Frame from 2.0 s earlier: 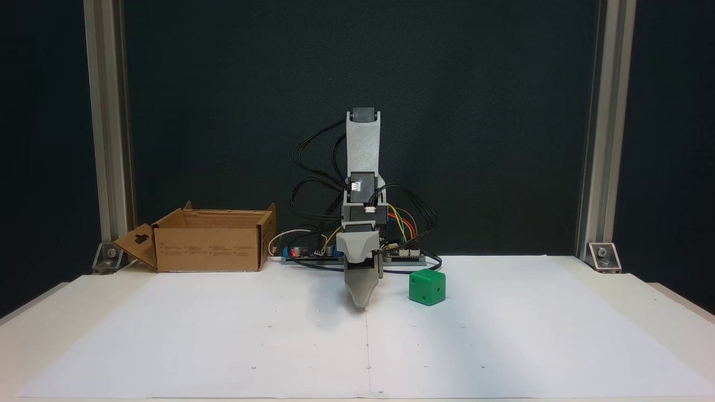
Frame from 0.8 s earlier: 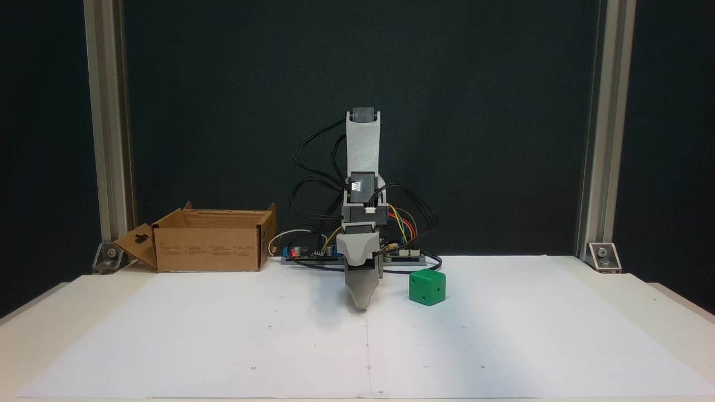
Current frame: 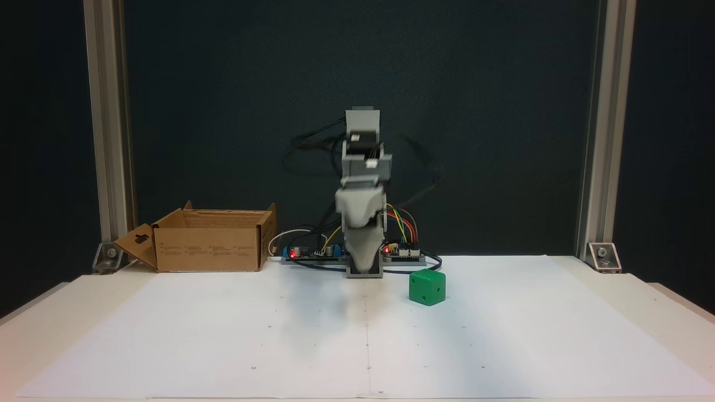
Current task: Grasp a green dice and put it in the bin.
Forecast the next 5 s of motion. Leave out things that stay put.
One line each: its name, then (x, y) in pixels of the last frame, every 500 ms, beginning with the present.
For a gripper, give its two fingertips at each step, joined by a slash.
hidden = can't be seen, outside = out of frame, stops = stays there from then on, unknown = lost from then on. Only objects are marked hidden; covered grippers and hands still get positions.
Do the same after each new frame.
gripper: (368, 201)/(368, 242) (418, 123)/(408, 165) (450, 181)/(425, 196) (457, 182)/(434, 196) (450, 215)/(427, 224) (450, 230)/(427, 236) (438, 254)/(416, 252) (447, 263)/(424, 261) (448, 269)/(424, 265) (443, 277)/(419, 272) (447, 282)/(423, 276)

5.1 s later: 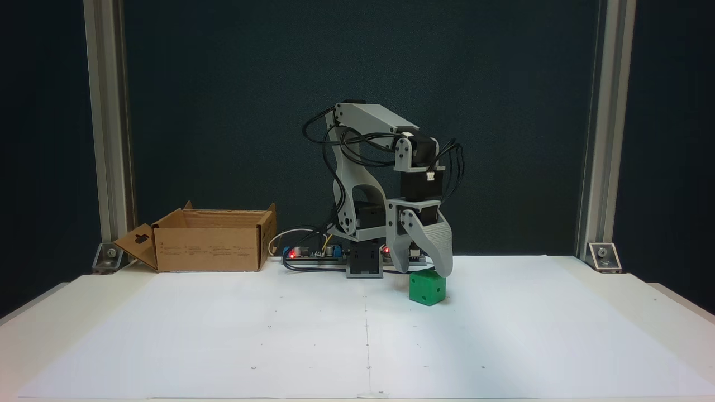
green dice: (427, 287) (427, 287) (427, 287) (419, 285) (416, 279) (416, 228) (370, 166) (273, 145) (217, 164) (211, 188) hidden
gripper: (448, 281)/(424, 277) (450, 282)/(425, 278) (449, 291)/(423, 285) (438, 302)/(419, 295) (431, 301)/(418, 298) (452, 239)/(440, 246) (387, 145)/(391, 162) (219, 130)/(238, 145) (186, 156)/(196, 165) (190, 217)/(198, 222) (186, 221)/(202, 230)

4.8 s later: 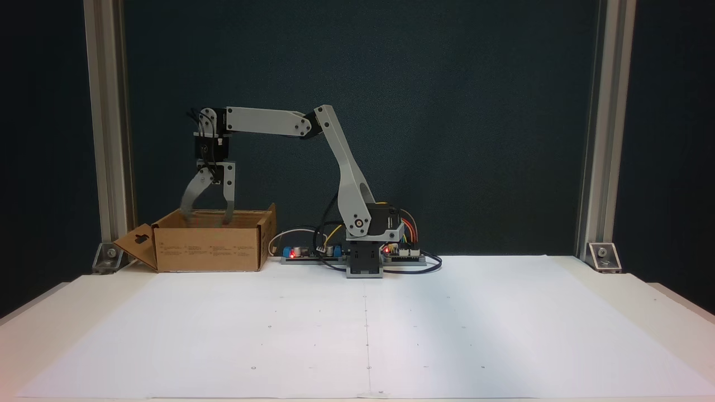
gripper: (188, 224)/(200, 230) (160, 161)/(182, 180) (219, 33)/(241, 82) (392, 174)/(389, 206) (375, 104)/(379, 155) (372, 94)/(378, 148) (371, 79)/(376, 132) (371, 131)/(376, 184) (377, 157)/(382, 207) (379, 157)/(385, 206) (371, 140)/(377, 188)

